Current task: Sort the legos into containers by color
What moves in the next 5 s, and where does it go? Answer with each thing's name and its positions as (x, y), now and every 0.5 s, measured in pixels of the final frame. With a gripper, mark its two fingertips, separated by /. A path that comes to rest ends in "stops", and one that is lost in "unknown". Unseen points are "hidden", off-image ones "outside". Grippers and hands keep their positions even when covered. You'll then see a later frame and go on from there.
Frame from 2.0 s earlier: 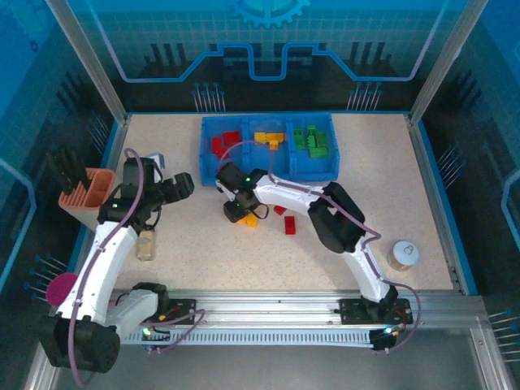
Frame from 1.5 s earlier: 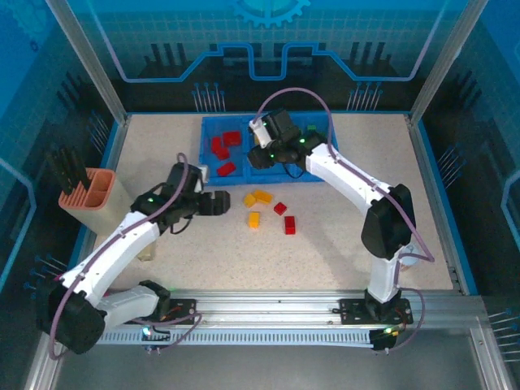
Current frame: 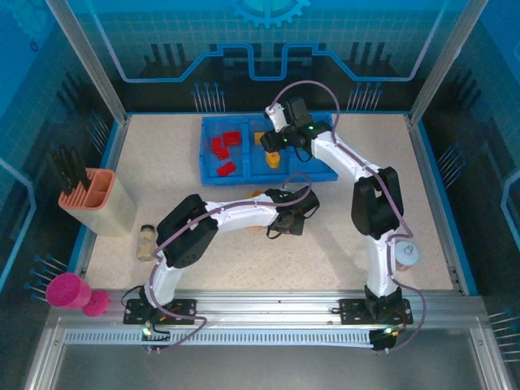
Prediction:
robot's left gripper: (278, 224)/(294, 226) (280, 223)/(288, 224) (251, 174)/(258, 174) (223, 155)/(231, 155) (219, 153)/(231, 152) (218, 150)/(234, 148) (189, 163)/(207, 162) (196, 201)/(217, 200) (238, 214)/(258, 211) (261, 210)/(281, 202) (270, 214)/(287, 206)
robot's right gripper: (265, 142)/(278, 134) (291, 144)/(307, 137) (303, 173)/(320, 168) (260, 208)/(278, 204) (242, 218)/(260, 213) (248, 225)/(262, 220) (259, 218)/(268, 215) (259, 165)/(267, 161) (263, 164)/(271, 161) (259, 158)/(272, 151) (280, 141)/(297, 134)

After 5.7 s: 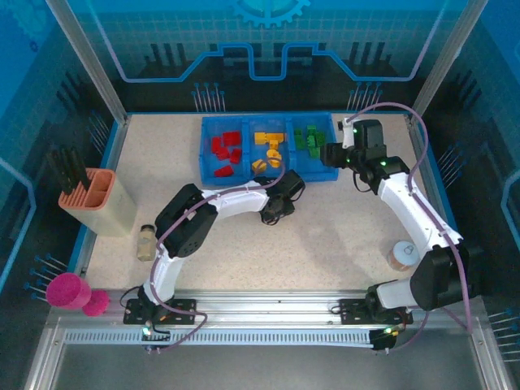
robot's left gripper: (272, 215)/(283, 210) (268, 217)/(275, 215) (245, 186)/(252, 184) (225, 148)/(231, 147) (224, 152)/(236, 148) (222, 151)/(237, 147) (208, 136)/(228, 131) (190, 131)/(215, 128) (184, 145)/(215, 149) (183, 148)/(214, 154) (185, 152)/(216, 158)
robot's right gripper: (325, 150)/(344, 148) (326, 163)/(345, 161) (311, 188)/(329, 184) (275, 215)/(289, 203) (257, 206)/(268, 193) (255, 207)/(264, 195) (257, 206)/(265, 196) (261, 205)/(265, 201) (269, 172)/(274, 169) (263, 150)/(267, 148) (260, 152)/(266, 149)

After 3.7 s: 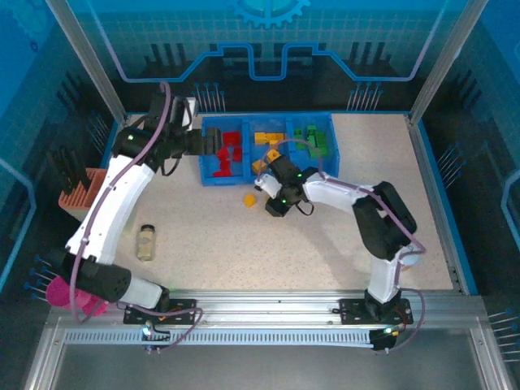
robot's left gripper: (183, 139)/(214, 139) (183, 146)/(215, 151) (184, 150)/(215, 156) (185, 152)/(215, 158) (186, 153)/(216, 158) (190, 154)/(218, 161) (193, 153)/(220, 160) (198, 153)/(225, 158) (202, 154)/(229, 158) (205, 153)/(231, 157) (208, 152)/(234, 155)
robot's right gripper: (271, 210)/(274, 206) (268, 151)/(273, 148) (261, 152)/(266, 150) (260, 155)/(268, 150) (252, 156)/(263, 147) (239, 211)/(254, 198) (242, 213)/(257, 200) (244, 207)/(258, 196) (242, 204)/(253, 195) (245, 200)/(251, 194) (262, 174)/(267, 170)

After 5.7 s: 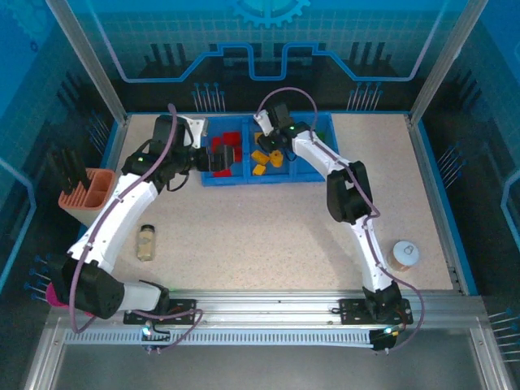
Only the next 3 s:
robot's left gripper: (203, 154)/(230, 155) (203, 153)/(230, 153) (189, 156)/(217, 156) (154, 185)/(182, 180) (169, 189)/(194, 188) (170, 182)/(196, 182) (170, 182)/(196, 182)
robot's right gripper: (263, 144)/(268, 140) (260, 145)/(267, 140) (263, 144)/(271, 138) (278, 140)/(294, 129) (305, 183)/(332, 170) (333, 198)/(361, 191) (335, 191)/(362, 186)

